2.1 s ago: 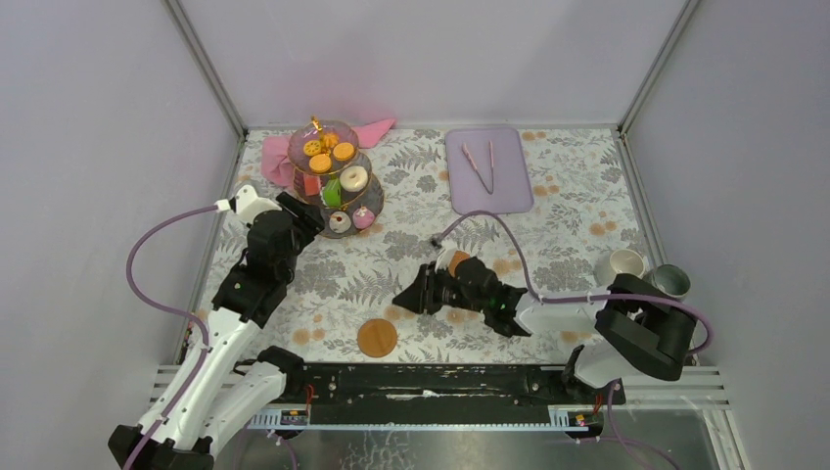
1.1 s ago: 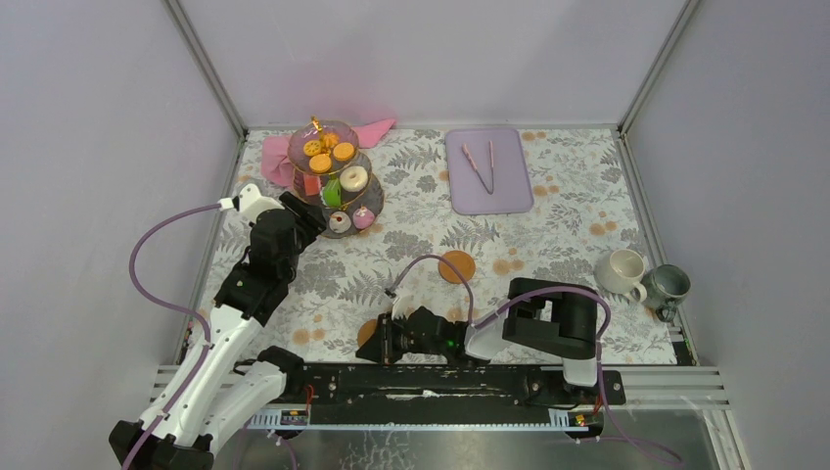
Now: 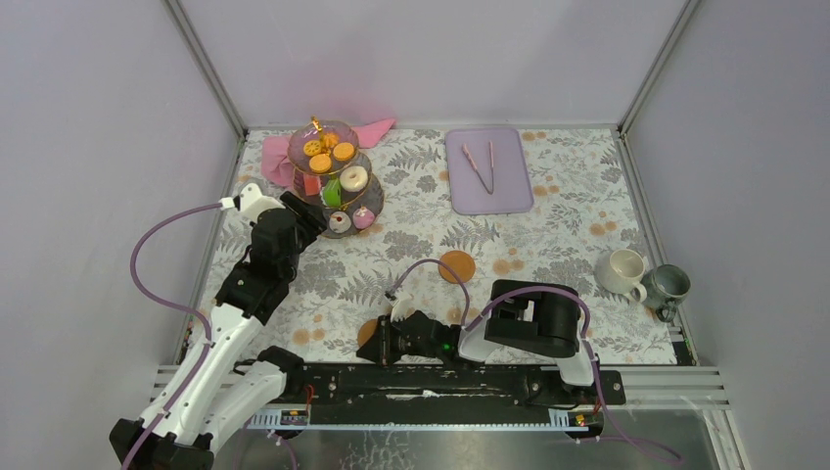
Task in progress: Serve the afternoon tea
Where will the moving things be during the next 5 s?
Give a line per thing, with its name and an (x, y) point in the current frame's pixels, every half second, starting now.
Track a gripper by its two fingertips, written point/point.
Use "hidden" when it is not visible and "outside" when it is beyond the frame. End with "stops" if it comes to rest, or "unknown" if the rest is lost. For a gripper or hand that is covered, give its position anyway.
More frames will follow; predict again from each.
round wooden coaster: (377, 338) (377, 338) (387, 324) (395, 310) (400, 295) (405, 279) (410, 266) stops
robot's left gripper: (302, 218)/(319, 206) (302, 218)/(319, 206) (302, 218)/(319, 206) (303, 218)/(319, 206) (303, 219)/(320, 206) (304, 219)/(321, 207) (304, 219)/(321, 206) (305, 219)/(322, 206) (310, 219)/(328, 208) (328, 221)/(347, 212) (340, 223)/(359, 215)
robot's right gripper: (357, 352)/(359, 352) (357, 353)/(358, 353) (360, 351)/(361, 350) (374, 318)/(375, 318) (382, 294)/(383, 294) (387, 277)/(388, 277) (383, 286)/(389, 285) (403, 270)/(415, 267) (485, 237)/(506, 237) (583, 227)/(605, 238) (606, 240)/(626, 254)

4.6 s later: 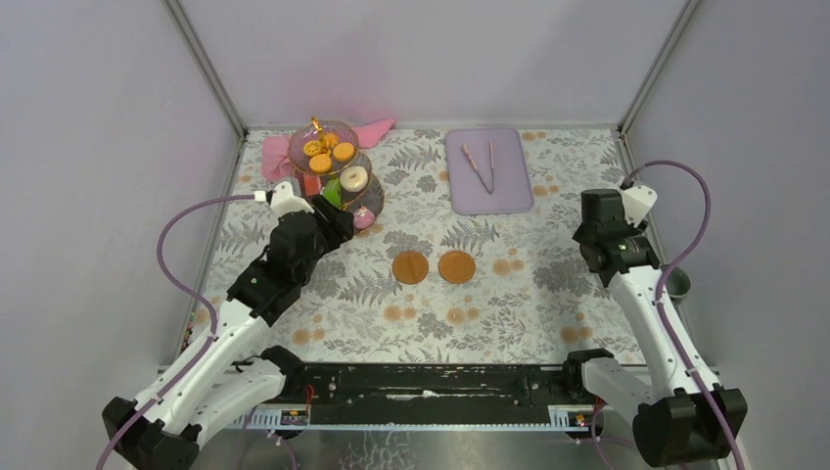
white mug: hidden (621, 271) (621, 271) (619, 270) (605, 263) (592, 256) (559, 245) (492, 231) (440, 232) (420, 241) (414, 250)
robot's left gripper: (332, 222)/(351, 213) (341, 224)/(361, 216) (347, 226)/(366, 219) (349, 228)/(368, 220) (348, 227)/(367, 220) (346, 227)/(365, 219) (342, 228)/(361, 220) (338, 229)/(357, 221) stops
robot's right gripper: (592, 233)/(614, 245) (606, 242)/(626, 256) (605, 246)/(622, 260) (601, 256)/(613, 266) (604, 261)/(606, 263) (596, 257)/(598, 259) (534, 226)/(536, 227) (468, 226)/(470, 226) (413, 229)/(416, 228) (398, 239)/(400, 239) (393, 248)/(395, 248)

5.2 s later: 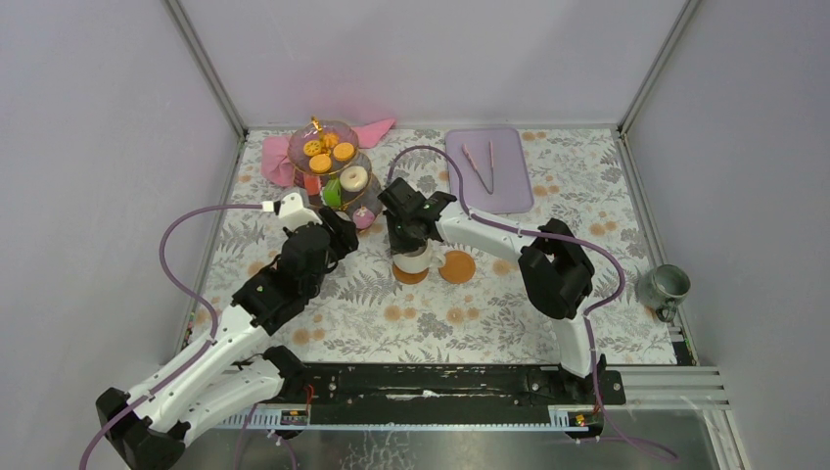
robot's left gripper: (333, 230)/(353, 223) (335, 231)/(354, 223) (336, 232)/(356, 224) (336, 232)/(356, 224) (337, 231)/(357, 224) (338, 227)/(358, 220) (338, 226)/(359, 218) (347, 225)/(367, 219) (364, 224)/(384, 219) stops
robot's right gripper: (393, 252)/(395, 252) (391, 253)/(393, 253) (390, 259)/(392, 258) (386, 259)/(393, 258) (383, 258)/(396, 256) (384, 251)/(399, 247) (409, 230)/(426, 227) (545, 222)/(566, 230) (626, 232)/(641, 248) (646, 242)/(657, 259) (658, 248)/(667, 266)

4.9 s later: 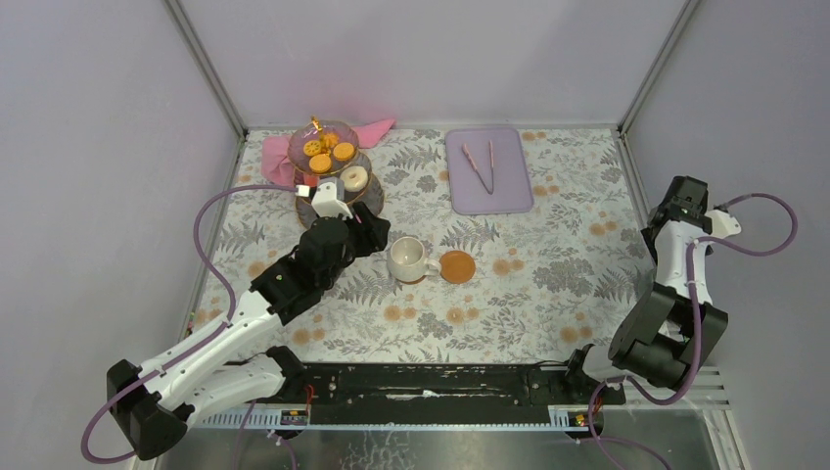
dark grey-green mug: hidden hidden hidden (624, 278) (591, 265) (520, 245) (467, 242) (461, 247) (459, 253) stops
robot's left gripper: (368, 225)/(388, 221) (370, 224)/(390, 221) (370, 225)/(390, 221) (370, 224)/(390, 221) (362, 218)/(382, 215) (353, 221)/(374, 217) stops
robot's right gripper: (656, 247)/(665, 265) (657, 253)/(666, 271) (649, 269)/(655, 282) (638, 273)/(638, 273) (587, 254)/(587, 254) (500, 226)/(500, 226) (452, 230)/(452, 230) (446, 233)/(446, 233) (443, 238)/(443, 238) (442, 247)/(442, 247) (443, 249)/(443, 249)

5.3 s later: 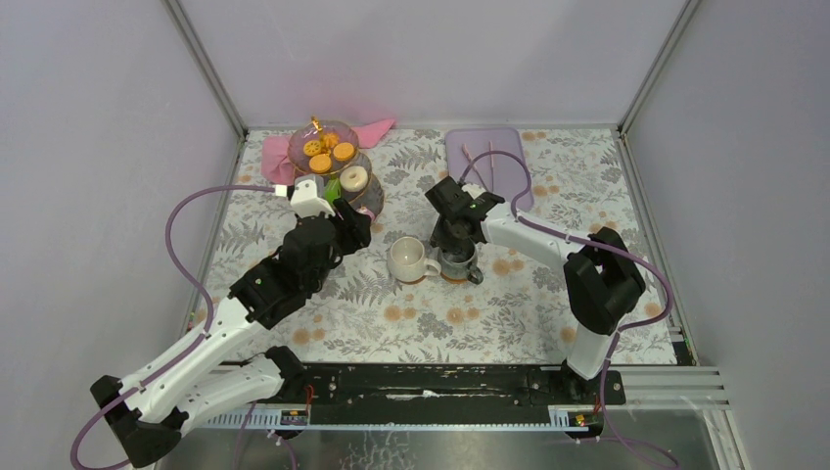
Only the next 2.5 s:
robot's left gripper: (348, 221)/(369, 216) (349, 221)/(370, 217) (350, 221)/(371, 217) (351, 211)/(372, 206) (289, 146)/(308, 133) (239, 209)/(253, 193)
robot's right gripper: (436, 245)/(444, 249) (432, 241)/(443, 245) (431, 239)/(443, 244) (431, 235)/(448, 240) (501, 171)/(531, 181) (567, 187)/(600, 202)

